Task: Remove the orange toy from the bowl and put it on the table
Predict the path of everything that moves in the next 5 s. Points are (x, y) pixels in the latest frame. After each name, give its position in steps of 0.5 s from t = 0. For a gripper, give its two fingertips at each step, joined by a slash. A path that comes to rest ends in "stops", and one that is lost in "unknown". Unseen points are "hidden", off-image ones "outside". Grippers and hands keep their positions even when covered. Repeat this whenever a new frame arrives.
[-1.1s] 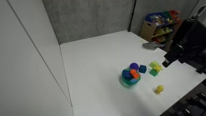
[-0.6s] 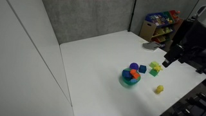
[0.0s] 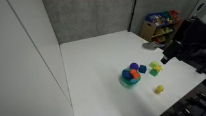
gripper: (179, 60)/(164, 63) (160, 56)/(146, 57) (144, 60)/(132, 61) (139, 65)/(129, 66) (136, 67)/(126, 69) (134, 65)/(126, 69) (135, 65)/(127, 69) (136, 68)/(129, 71) (137, 72)/(131, 75) (135, 73)/(132, 75) (133, 71)/(131, 72)

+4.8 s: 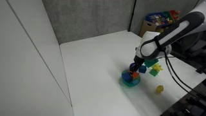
orange toy: (134, 74) (134, 66) (139, 55) (139, 58) (139, 60) (139, 62) stops
gripper: (134, 73)/(131, 74) (131, 66)/(130, 67) (136, 57)/(135, 57) (145, 52)/(142, 52) (151, 50)/(142, 50) (155, 49)/(145, 50) (161, 46)/(150, 47) (169, 41)/(158, 43) (181, 33)/(169, 35) (198, 28)/(186, 30) outside/(201, 33)

